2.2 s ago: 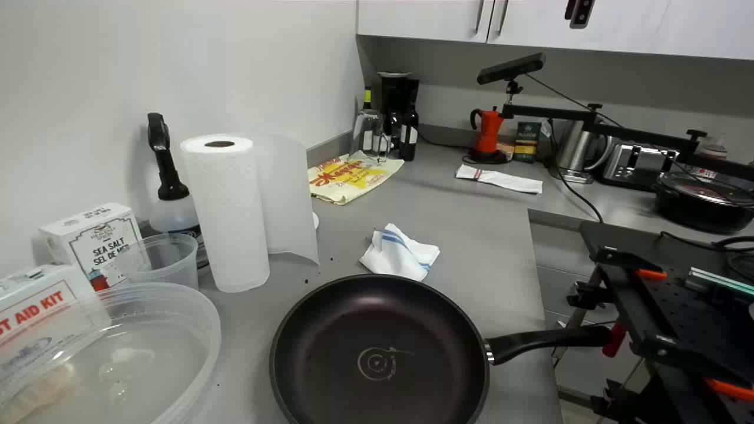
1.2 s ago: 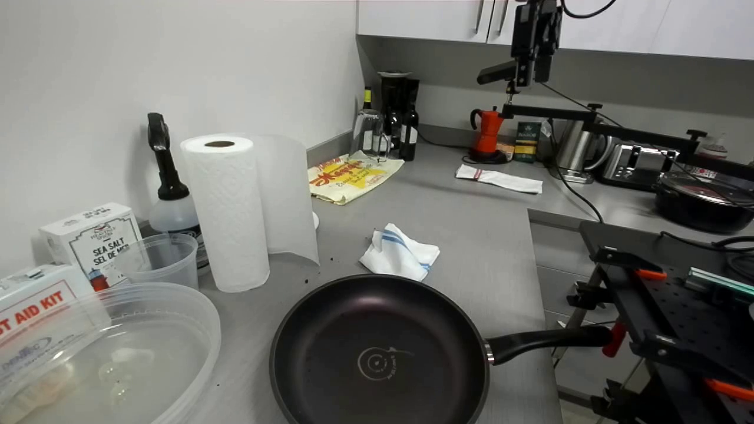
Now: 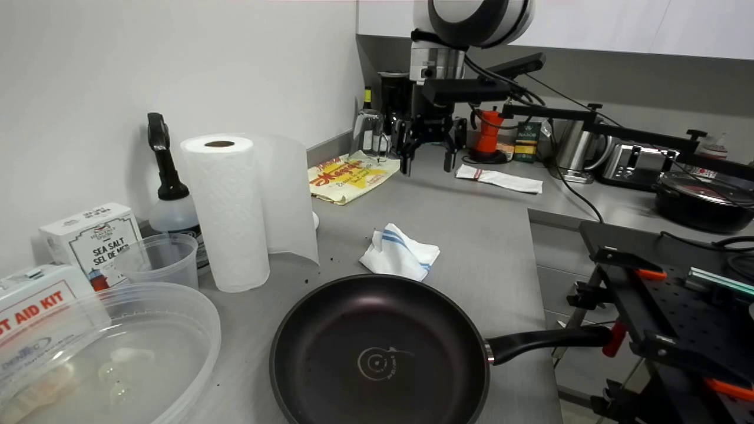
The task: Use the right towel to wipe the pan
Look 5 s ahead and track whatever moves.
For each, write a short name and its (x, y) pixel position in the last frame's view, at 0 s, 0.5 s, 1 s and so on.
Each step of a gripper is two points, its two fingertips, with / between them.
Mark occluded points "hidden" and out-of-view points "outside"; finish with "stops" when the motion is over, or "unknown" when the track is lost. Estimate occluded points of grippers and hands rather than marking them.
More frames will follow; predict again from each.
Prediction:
white towel with blue stripes: (399, 253) (399, 253) (399, 253) (399, 253) (399, 253) (399, 254) (399, 255) (399, 255) (398, 253) (399, 248) (407, 234)
gripper: (446, 171)/(408, 175) (439, 190)/(401, 194) (438, 209)/(402, 216) (434, 230)/(399, 238) (419, 236)/(385, 245) (416, 242)/(382, 251) (417, 248)/(385, 257) (407, 254)/(392, 258) (403, 255)/(398, 257) (401, 241)/(396, 243) (398, 200)/(393, 202)

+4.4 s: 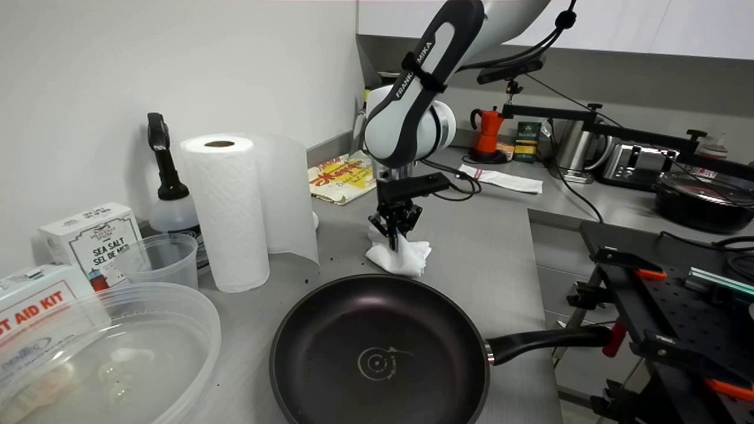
white towel with blue stripes: (397, 251) (405, 237) (413, 223) (424, 217) (438, 240) (428, 264) (416, 281) (409, 292) (405, 300) stops
gripper: (402, 248)/(397, 249) (397, 207)/(393, 209) (404, 190)/(400, 192) (427, 213)/(424, 216) (439, 232)/(437, 236) (426, 257)/(423, 262) (416, 271)/(412, 276) (407, 285)/(403, 290) (405, 286)/(401, 291) (405, 290)/(401, 295) (405, 293)/(401, 298)

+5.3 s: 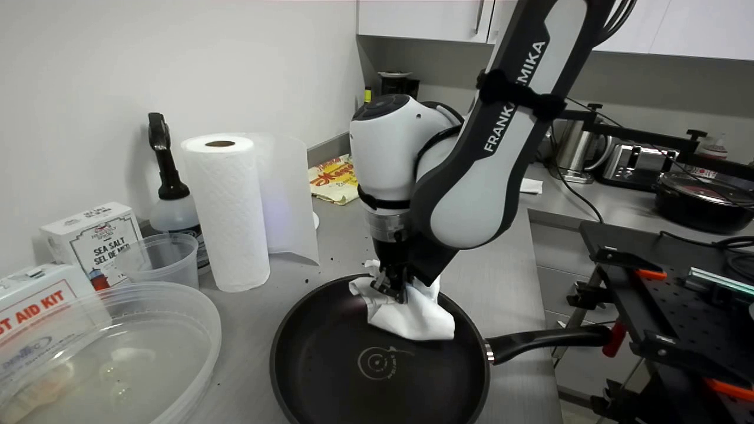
white towel with blue stripes: (404, 307) (408, 329) (411, 350) (407, 381) (402, 396) (394, 404) (394, 403) (373, 357) (384, 243) (396, 186) (415, 192)
gripper: (406, 295)/(401, 300) (411, 314)/(406, 319) (411, 338)/(406, 344) (408, 372)/(403, 378) (404, 389)/(397, 396) (393, 399)/(385, 407) (394, 399)/(386, 406) (374, 347)/(365, 352) (388, 237)/(383, 241) (399, 181)/(395, 183) (417, 190)/(413, 192)

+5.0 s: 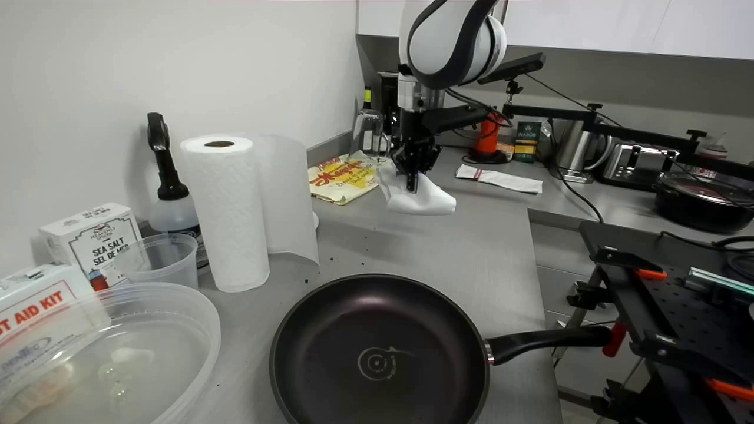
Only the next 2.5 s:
white towel with blue stripes: (415, 192) (415, 209) (416, 226) (416, 242) (413, 249) (412, 251)
gripper: (417, 190)/(413, 192) (423, 216)/(419, 218) (425, 232)/(420, 234) (421, 239)/(416, 240) (424, 237)/(409, 243) (436, 207)/(414, 219)

